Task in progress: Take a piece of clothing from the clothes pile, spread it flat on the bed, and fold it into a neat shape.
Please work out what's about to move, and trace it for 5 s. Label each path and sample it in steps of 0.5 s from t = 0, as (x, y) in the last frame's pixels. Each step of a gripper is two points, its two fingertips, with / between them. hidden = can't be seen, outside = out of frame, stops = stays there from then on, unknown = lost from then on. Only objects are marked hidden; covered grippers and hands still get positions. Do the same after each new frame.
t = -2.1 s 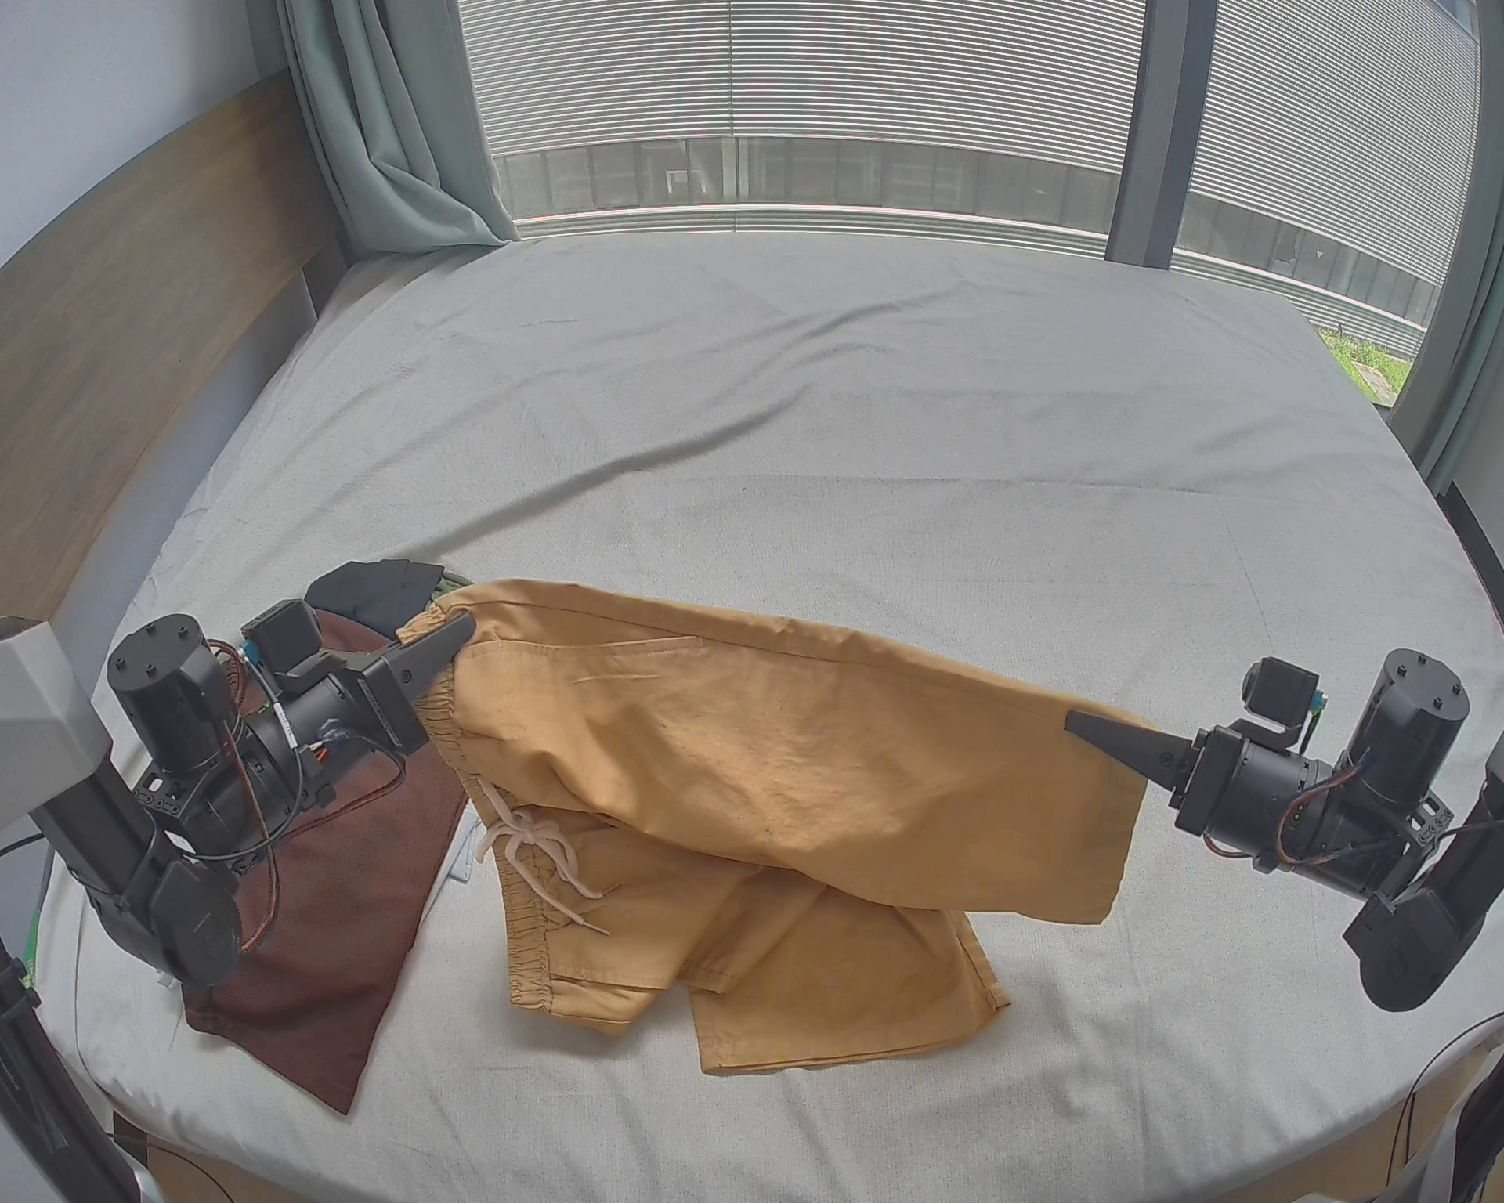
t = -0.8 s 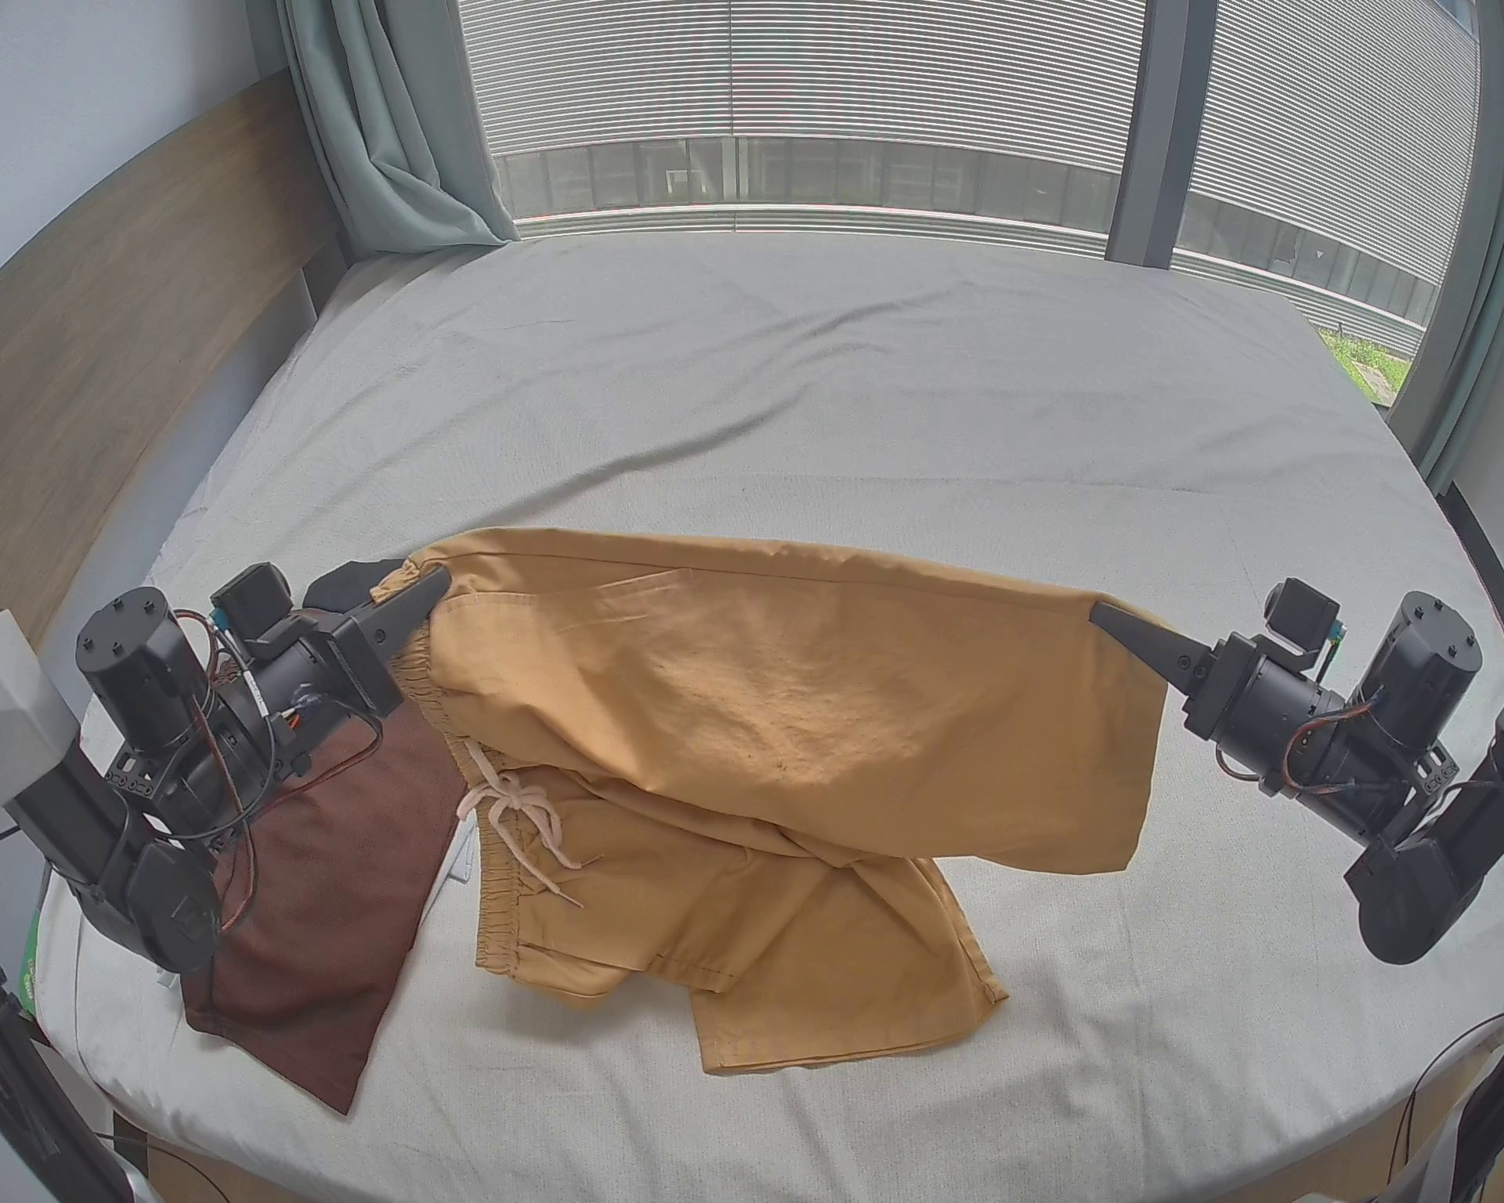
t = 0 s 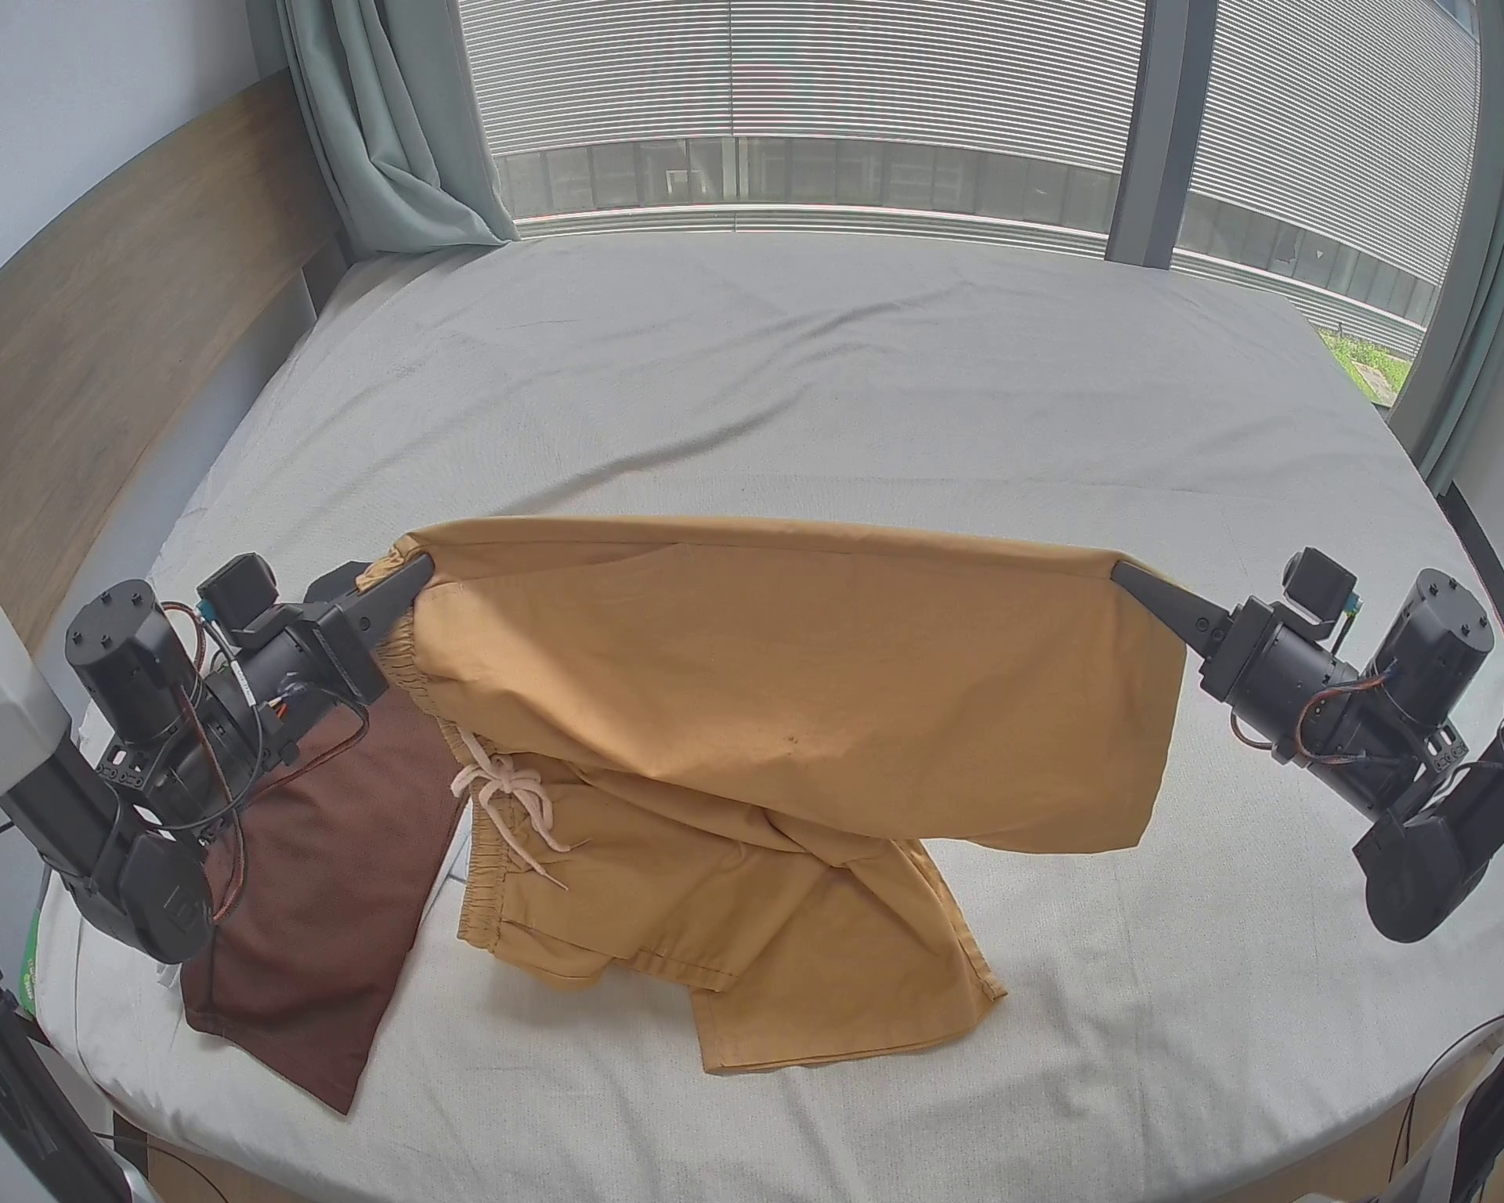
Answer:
robot's left gripper: (421, 567)/(426, 566) (419, 566)/(423, 566) (421, 570)/(425, 570) (425, 546)/(429, 545) (448, 547)/(452, 546) (463, 536)/(468, 534) (478, 527)/(482, 525) (505, 517)/(509, 516) (524, 532)/(527, 530) (506, 566)/(556, 523) (483, 581)/(535, 533)
robot's right gripper: (1121, 565)/(1122, 567) (1133, 558)/(1135, 559) (1127, 548)/(1129, 549) (1112, 522)/(1114, 523) (1083, 524)/(1085, 525) (1059, 520)/(1061, 521) (1034, 513)/(1036, 514) (1025, 518)/(1026, 518) (1023, 519)/(1025, 520) (1005, 520)/(1049, 531) (1007, 591)/(1056, 605)

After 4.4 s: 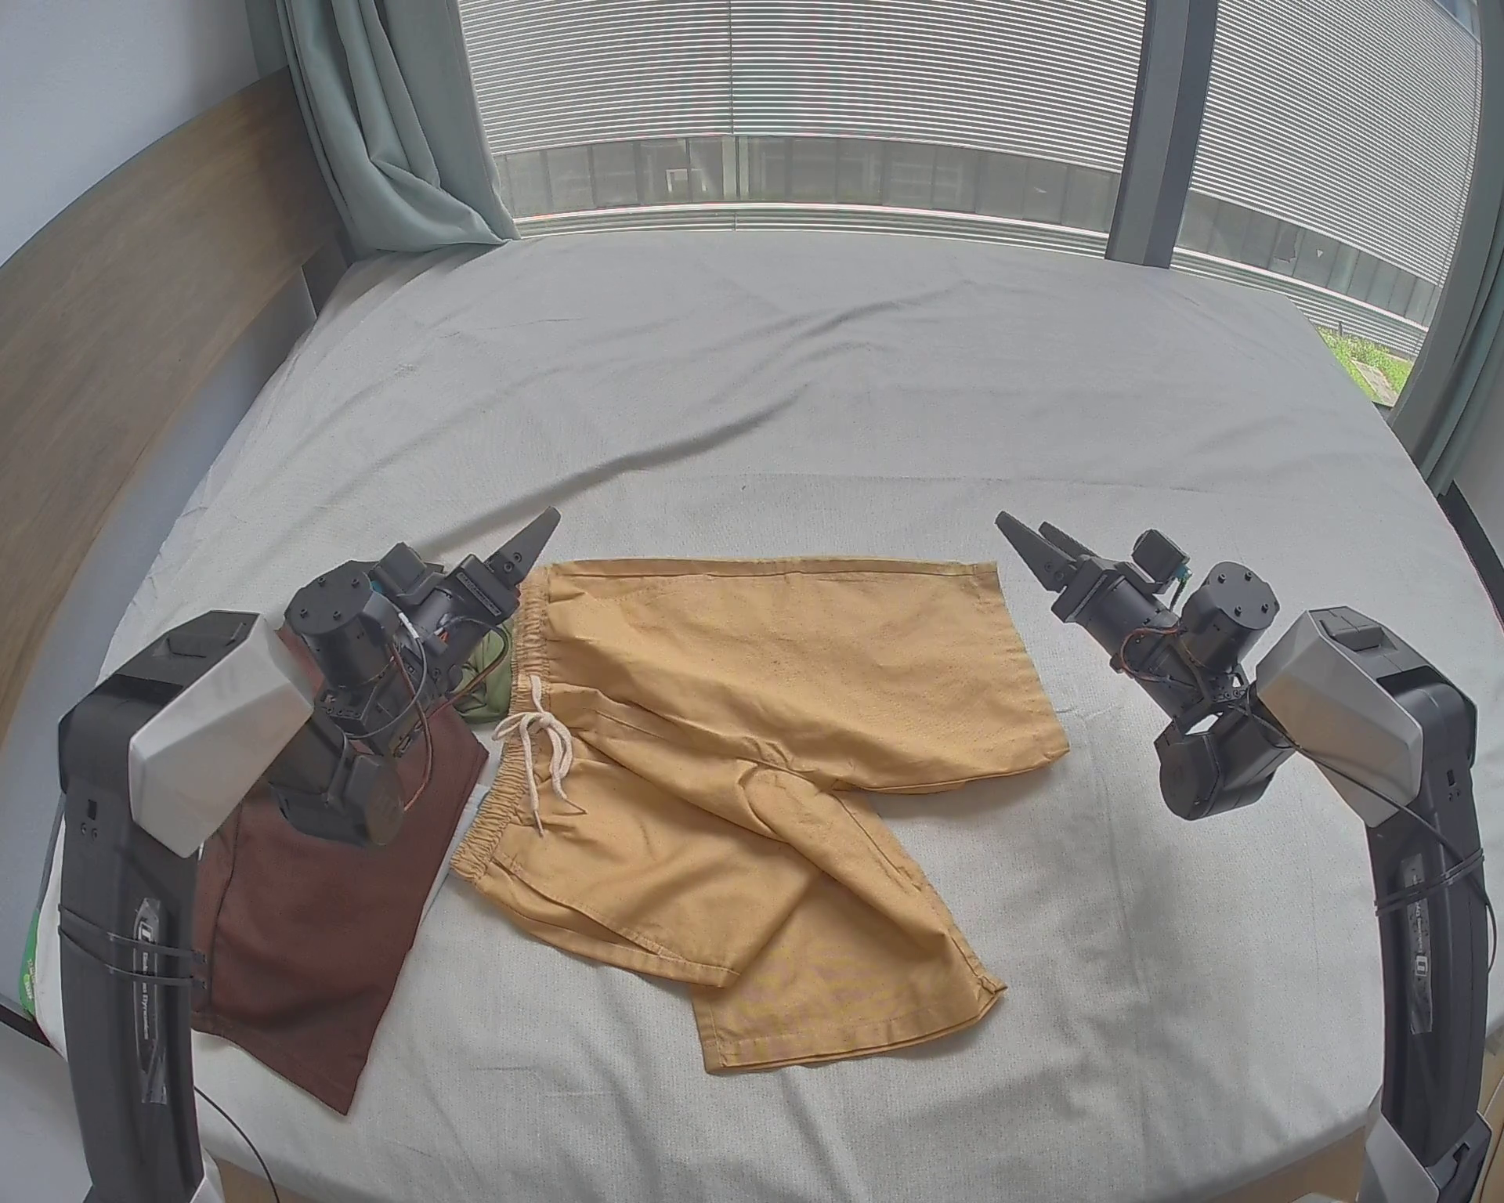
robot's left gripper: (508, 558)/(556, 521) (490, 579)/(541, 531) (454, 610)/(514, 575) (434, 687)/(490, 672) (412, 727)/(475, 755) (413, 763)/(480, 800) (420, 780)/(488, 818) stops
robot's right gripper: (1004, 516)/(1046, 525) (1008, 575)/(1056, 588) (1002, 657)/(1055, 667) (1001, 727)/(1055, 731) (1010, 780)/(1065, 782) (1010, 841)/(1069, 848) (994, 905)/(1056, 911) (973, 959)/(1037, 970) (931, 980)/(995, 996) (923, 957)/(985, 980) (962, 967)/(971, 970)

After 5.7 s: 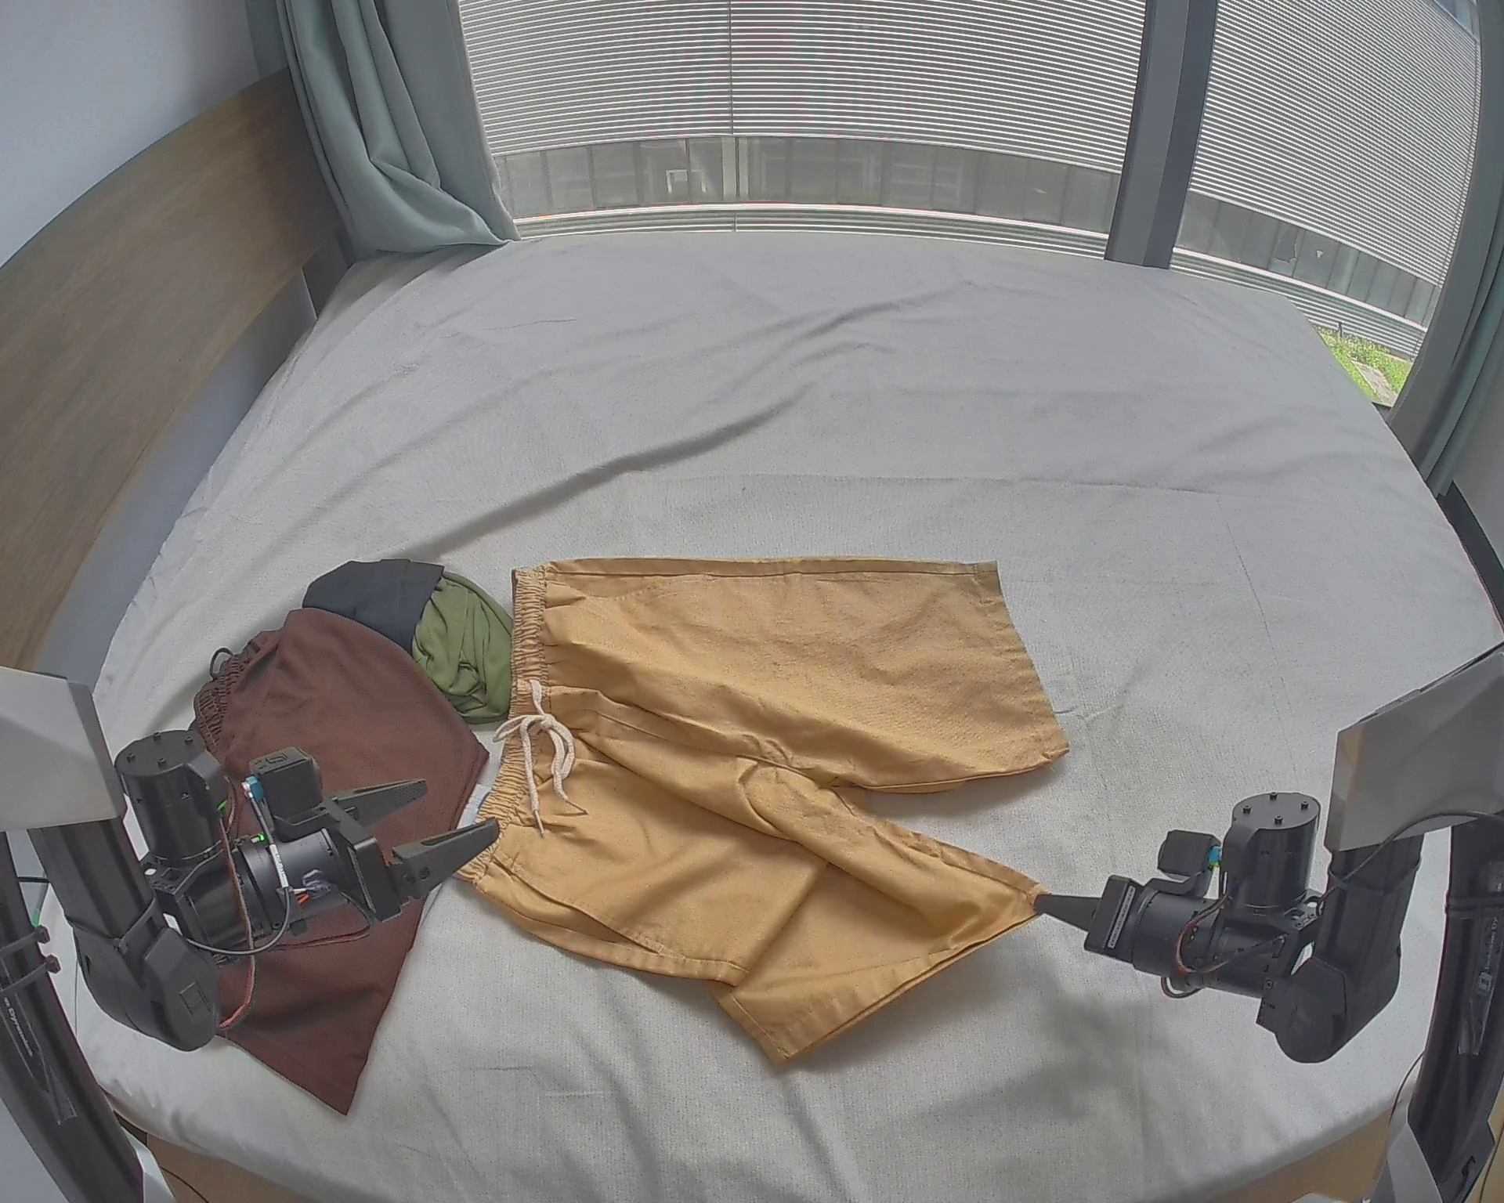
robot's right gripper: (1037, 900)/(1040, 902) (1056, 823)/(1059, 824) (1070, 768)/(1072, 770) (1055, 749)/(1058, 751) (1052, 728)/(1055, 730) (1028, 705)/(1079, 738) (1011, 815)/(1074, 828) (1004, 957)/(1068, 946) (978, 994)/(1044, 983) (954, 996)/(1019, 995) (963, 985)/(991, 986)

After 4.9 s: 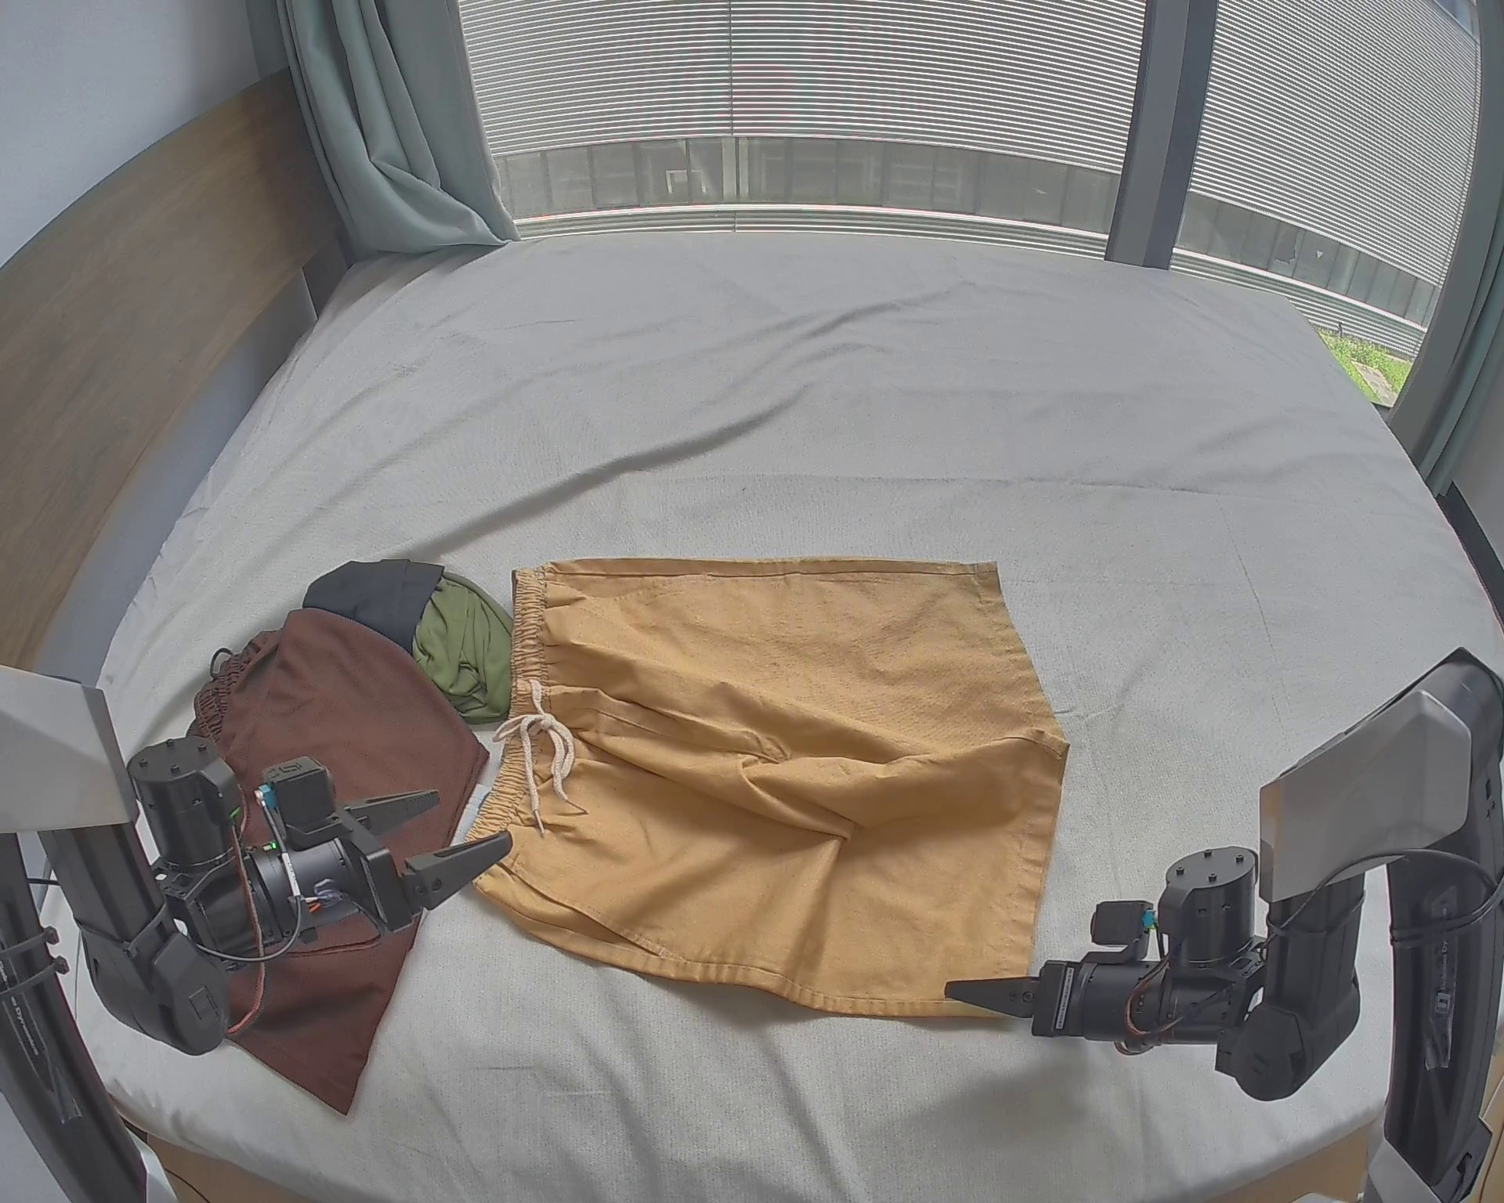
tan drawstring shorts: (775, 778) (777, 778) (781, 779) (787, 781) (790, 782) (790, 782) (790, 782) (790, 783) (791, 795) (790, 813) (787, 819)
robot's left gripper: (440, 799)/(508, 842) (441, 807)/(510, 851) (435, 825)/(502, 861) (438, 845)/(503, 871) (443, 859)/(510, 871) (463, 872)/(527, 873) (477, 879)/(543, 880) (508, 877)/(525, 876) (503, 910)/(508, 910) (487, 948)/(492, 949) (465, 935)/(520, 952)
robot's right gripper: (949, 985)/(1001, 988) (983, 982)/(987, 982) (1029, 985)/(1033, 985) (1040, 984)/(1044, 984) (1039, 982)/(1043, 982) (1039, 982)/(1043, 982) (1037, 980)/(1042, 980) (1038, 980)/(1042, 980) (1049, 1002)/(1053, 1001) (1062, 1030)/(1066, 1029) (1038, 1038)/(1089, 1022)

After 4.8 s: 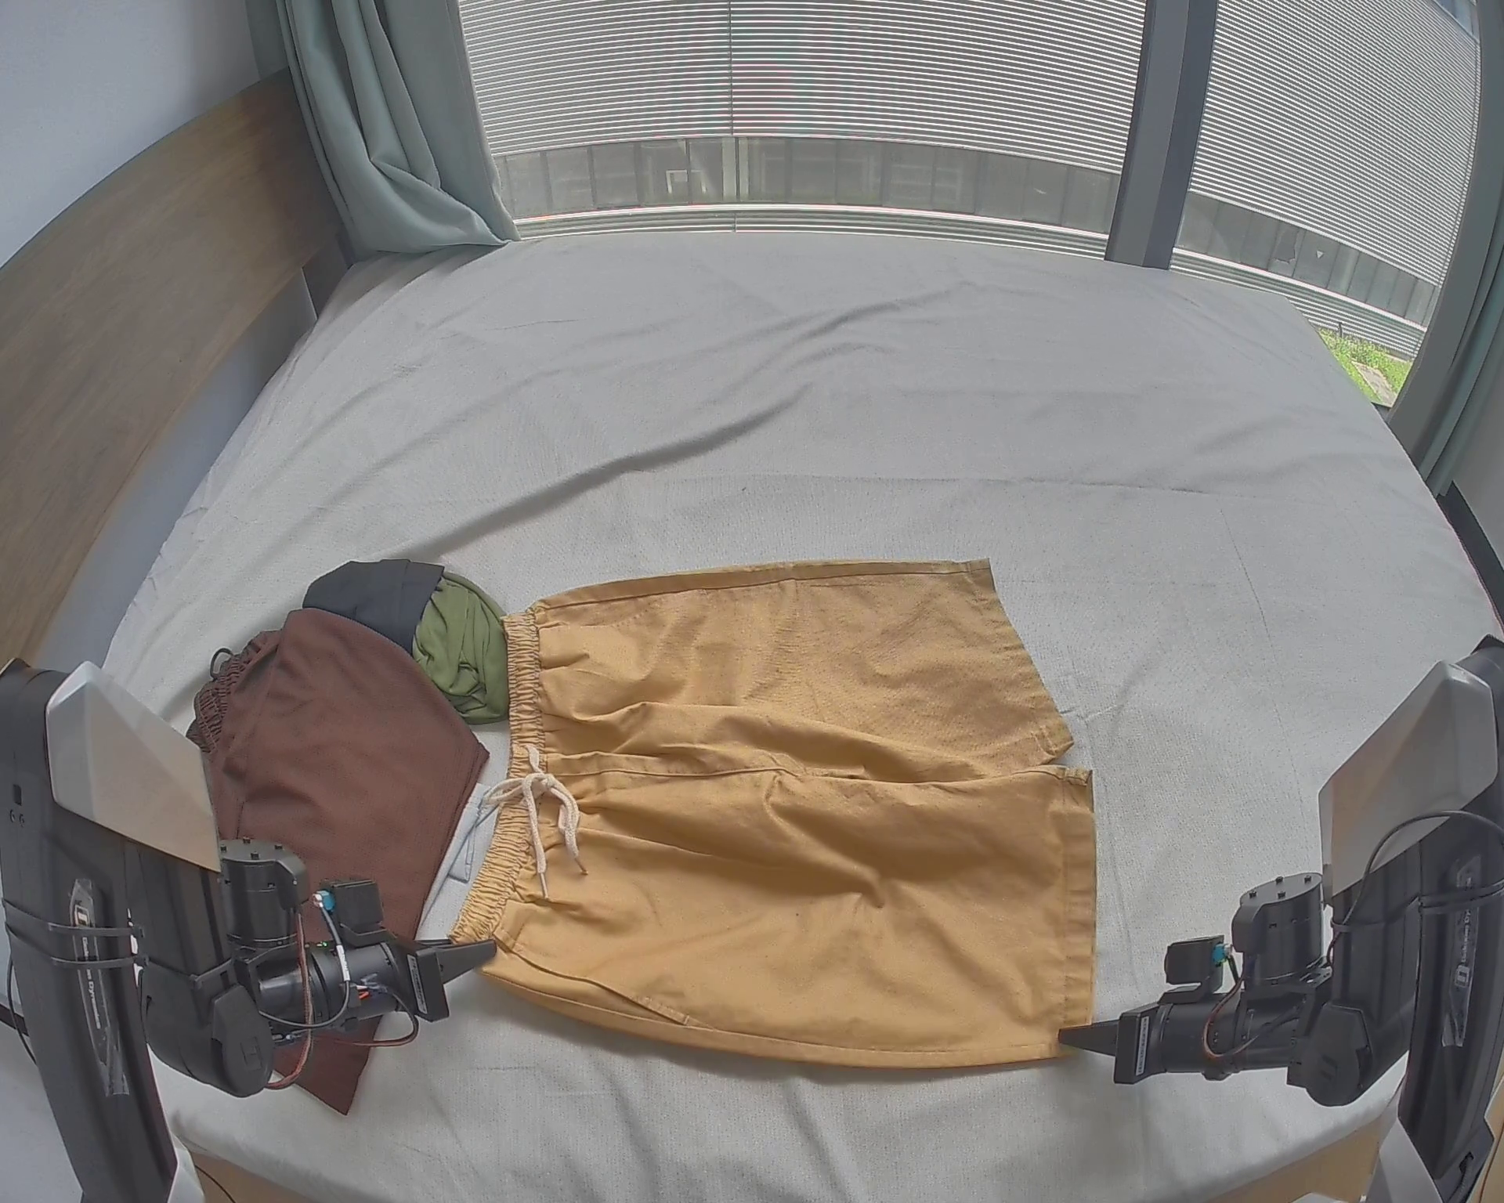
tan drawstring shorts: (787, 818) (787, 820) (787, 820) (787, 820) (787, 820) (787, 820) (785, 825) (783, 815) (781, 792) (779, 768) (778, 742)
robot's left gripper: (483, 947)/(492, 950) (464, 938)/(534, 958) (494, 947)/(501, 949) (494, 946)/(500, 947) (494, 945)/(500, 946) (484, 950)/(490, 952) (480, 969)/(485, 971) (479, 906)/(483, 908) (476, 854)/(481, 855) (470, 812)/(475, 811) (474, 799)/(479, 798)
robot's right gripper: (1062, 1032)/(1069, 1030) (1028, 1040)/(1097, 1020) (1027, 1039)/(1095, 1018) (1022, 1039)/(1090, 1016) (1051, 1031)/(1059, 1028) (1057, 1035)/(1061, 1034) (1055, 1034)/(1058, 1032) (1067, 992)/(1070, 990) (1081, 943)/(1084, 941) (1091, 905)/(1094, 902) (1097, 792)/(1099, 791)

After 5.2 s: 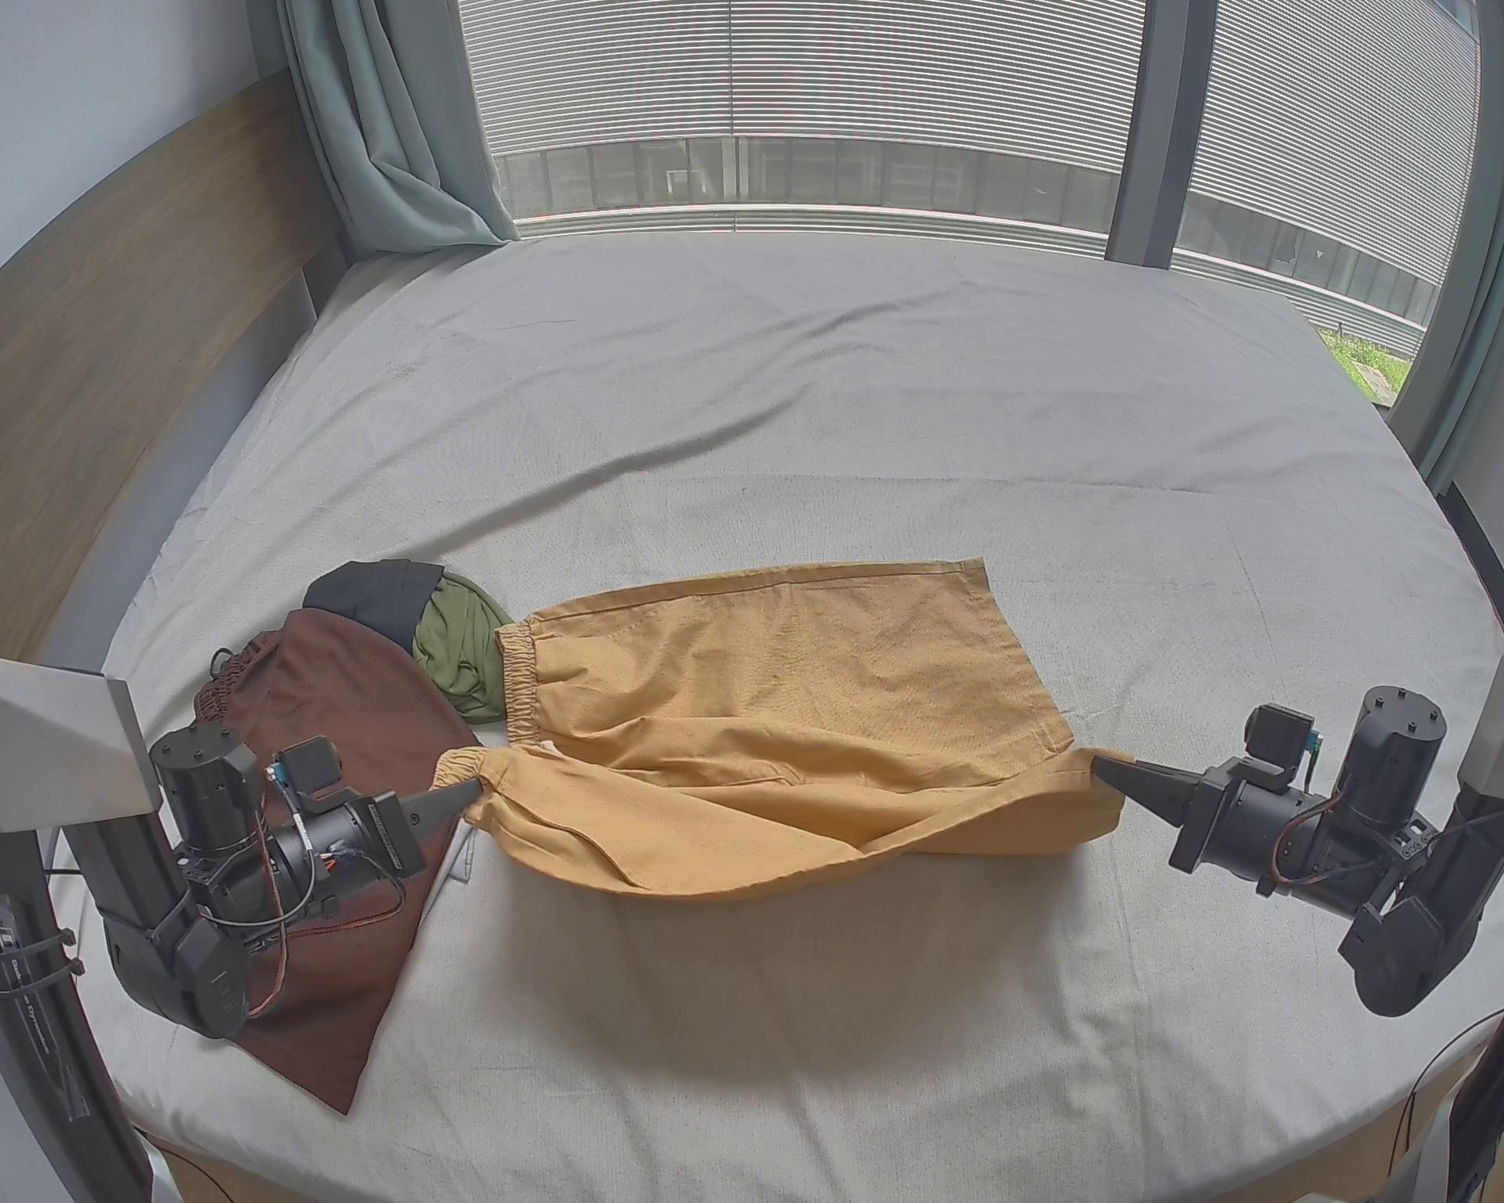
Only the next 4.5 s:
tan drawstring shorts: (778, 731) (787, 707) (787, 700) (783, 695) (787, 691) (785, 688) (783, 688) (780, 684) stops
robot's left gripper: (472, 788)/(476, 788) (480, 754)/(485, 752) (478, 711)/(483, 709) (477, 672)/(482, 669) (487, 653)/(492, 649) (501, 633)/(505, 630) (507, 630)/(512, 626) (466, 636)/(523, 588) (456, 639)/(512, 592) (447, 636)/(511, 604)
robot's right gripper: (1097, 760)/(1100, 759) (1093, 667)/(1095, 667) (1071, 606)/(1074, 606) (1058, 567)/(1061, 567) (1040, 550)/(1043, 551) (1024, 550)/(1027, 551) (1012, 558)/(1014, 559) (985, 544)/(1030, 556) (982, 575)/(1032, 591) (997, 653)/(1044, 684)

